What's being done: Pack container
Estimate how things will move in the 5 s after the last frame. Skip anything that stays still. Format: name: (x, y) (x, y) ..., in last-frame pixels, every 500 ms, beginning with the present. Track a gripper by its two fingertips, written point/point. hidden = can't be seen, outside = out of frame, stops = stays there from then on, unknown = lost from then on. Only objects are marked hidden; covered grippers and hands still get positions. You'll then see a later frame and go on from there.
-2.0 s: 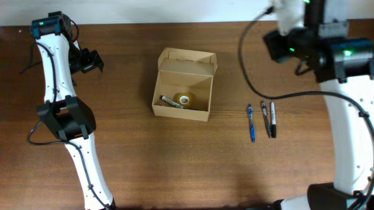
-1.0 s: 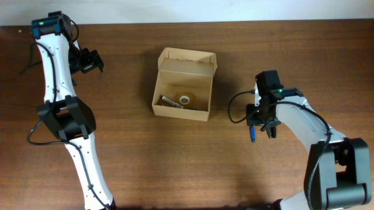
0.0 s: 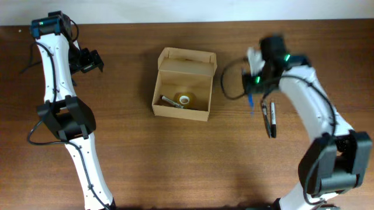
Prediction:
blue pen: (248, 92) hidden (183, 99) (185, 95) (185, 93) stops
dark grey pen: (266, 120) (266, 120) hidden hidden hidden hidden (266, 120) (267, 121) (265, 118) (243, 112) (207, 106)
right gripper: (247, 88)/(251, 87) (214, 79)/(216, 75) (185, 100)/(186, 97) (186, 95)/(188, 89) (198, 95)/(202, 88) (226, 101)/(232, 97) (255, 108)/(263, 107) (262, 112)/(268, 112) (262, 110)/(266, 109) (241, 106)/(244, 104) (206, 104)/(208, 101)

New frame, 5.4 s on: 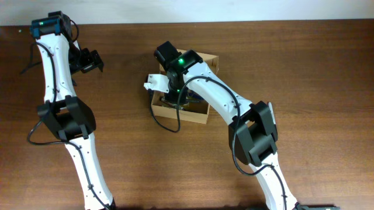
dark grey pen: (179, 101) (180, 99) (181, 94) (182, 90) stops
white marker with black cap: (273, 120) (273, 120) (273, 120) (273, 120) (273, 120) (273, 120) hidden hidden hidden (184, 98) (186, 99)
right gripper: (179, 102)/(179, 99) (212, 94)/(216, 90) (262, 79)/(270, 76) (283, 86)/(293, 84) (269, 110)/(277, 110) (262, 104)/(269, 103) (246, 85)/(251, 83) (230, 66)/(233, 62) (202, 82)/(203, 78) (182, 100)/(183, 95) (181, 100)/(183, 93)

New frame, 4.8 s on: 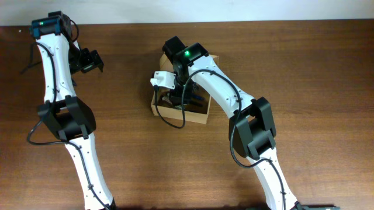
white marker with black cap: (185, 101) (187, 96) (188, 93) (188, 93) (188, 93) (186, 92) (186, 92) (188, 93) (188, 93) hidden hidden
cardboard box with hinged lid: (185, 86) (185, 86) (185, 86) (185, 86) (184, 85) (183, 79) (183, 77) (184, 83) (184, 90) (185, 96) (185, 99)
left gripper: (102, 72)/(76, 86) (103, 71)/(77, 85) (106, 68)/(85, 79) (123, 63)/(119, 65) (154, 68)/(151, 69) (156, 59)/(155, 61) (161, 48)/(160, 51) (164, 45)/(162, 47) (159, 51)/(156, 53) (150, 45)/(147, 47) (152, 63)/(150, 65)
right gripper: (181, 103)/(182, 99) (217, 72)/(219, 66) (261, 40)/(262, 36) (238, 65)/(238, 62) (221, 73)/(220, 70) (214, 66)/(214, 63) (211, 57)/(210, 54) (210, 51)/(210, 49) (211, 55)/(211, 52) (221, 60)/(220, 57) (219, 76)/(219, 73)

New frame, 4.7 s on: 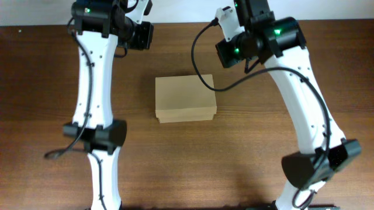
left gripper: (146, 43)/(144, 45) (156, 77)/(154, 79) (162, 98)/(160, 100) (161, 95)/(158, 97) (137, 67)/(134, 69) (106, 85)/(103, 88) (93, 142)/(89, 144) (104, 162)/(74, 166) (109, 162)/(70, 166) stops
right gripper: (224, 62)/(224, 59) (216, 84)/(216, 81) (209, 99)/(210, 97) (209, 94)/(210, 91) (238, 69)/(238, 65) (288, 103)/(290, 100) (316, 165)/(321, 164) (310, 160)/(336, 169) (306, 152)/(339, 163) (320, 132)/(356, 147) (315, 116)/(352, 131)

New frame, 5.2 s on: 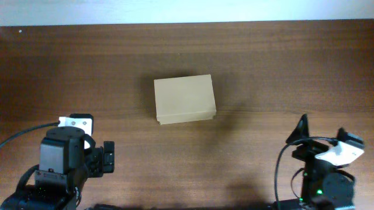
left gripper: (109, 162)/(70, 166) (109, 162)/(70, 166) (109, 162)/(70, 166) (109, 161)/(70, 165) (109, 152)/(71, 158) (113, 127)/(75, 133) (113, 120)/(76, 128) (114, 124)/(78, 133) stops
right gripper: (305, 114)/(342, 128) (292, 120)/(325, 132) (283, 124)/(316, 135) stops

